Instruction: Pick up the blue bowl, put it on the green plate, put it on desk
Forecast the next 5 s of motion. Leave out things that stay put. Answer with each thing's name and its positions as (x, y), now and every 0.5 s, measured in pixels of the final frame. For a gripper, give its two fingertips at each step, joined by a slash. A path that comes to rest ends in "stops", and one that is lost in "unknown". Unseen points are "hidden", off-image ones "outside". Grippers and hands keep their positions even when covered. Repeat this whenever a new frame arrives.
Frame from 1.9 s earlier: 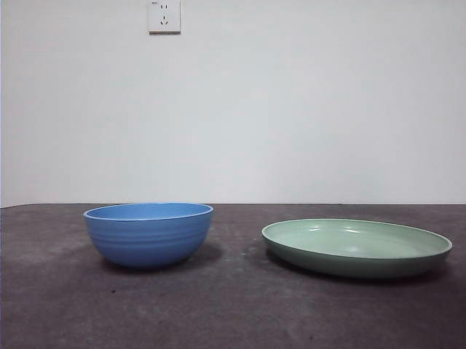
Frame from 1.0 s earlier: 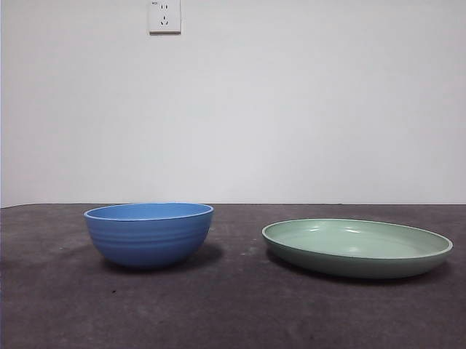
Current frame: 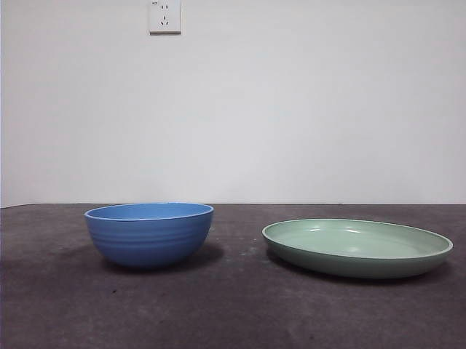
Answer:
blue bowl: (149, 235) (149, 235) (149, 235) (149, 235) (149, 235) (149, 235) (149, 235) (151, 233) (195, 168) (260, 131) (320, 165)
left gripper: outside outside (19, 72)/(63, 30) (62, 124)/(112, 101) (82, 185)/(132, 172) (92, 213)/(132, 206) (98, 221)/(119, 217) (103, 220)/(112, 218) (145, 161)/(152, 159) (207, 130)/(213, 126) (263, 163)/(269, 160)

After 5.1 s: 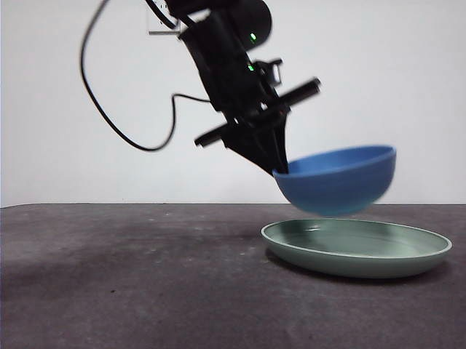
blue bowl: (336, 180) (345, 219) (349, 227) (349, 228) (349, 228) (349, 228) (349, 228) (349, 228) (350, 228) (351, 228) (328, 164)
green plate: (357, 248) (357, 248) (357, 248) (358, 249) (358, 249) (358, 249) (358, 249) (358, 249) (359, 249) (359, 250) (335, 184)
left gripper: (278, 177)/(285, 174) (288, 214)/(294, 211) (280, 215)/(306, 208) (230, 22)/(257, 8) outside (126, 89)/(147, 54) (127, 98)/(147, 64) (127, 98)/(147, 64) (129, 97)/(149, 63) stops
right gripper: outside outside outside outside outside outside outside (432, 185)/(463, 200) (422, 229)/(448, 240) (428, 241)/(436, 244) (403, 175)/(409, 177)

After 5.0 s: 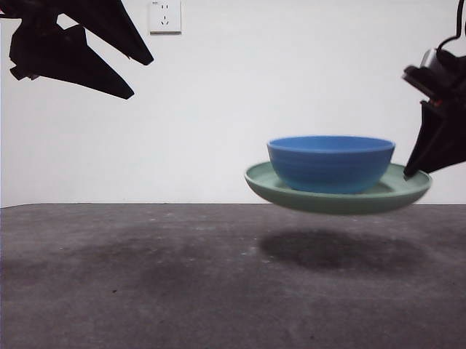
blue bowl: (331, 165) (247, 141) (209, 214) (210, 225) stops
green plate: (339, 185) (248, 163) (213, 236) (214, 246) stops
left gripper: (130, 96)/(150, 62) (130, 96)/(150, 62) (130, 96)/(150, 62) (130, 96)/(150, 62) (130, 96)/(150, 62) (130, 96)/(150, 62) (131, 93)/(147, 67) (135, 85)/(142, 76) (136, 84)/(141, 77) (128, 53)/(133, 46) outside
right gripper: (406, 175)/(413, 178) (322, 159)/(328, 163) (288, 222)/(297, 227) (290, 206)/(308, 217) (319, 107)/(339, 121) (361, 41)/(381, 61) (370, 33)/(385, 51) (372, 37)/(380, 45) stops

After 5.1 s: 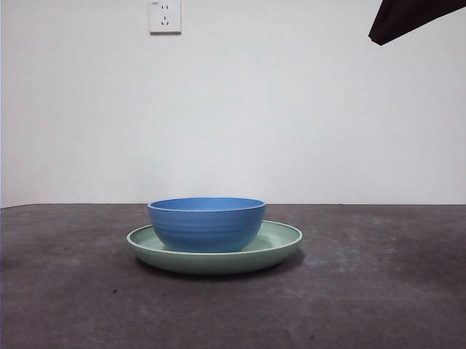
right gripper: (371, 37)/(379, 44) (371, 37)/(379, 44) (371, 37)/(379, 44) (371, 37)/(379, 44) (371, 37)/(379, 44) (371, 37)/(379, 44) (378, 11)/(384, 17) outside outside outside outside

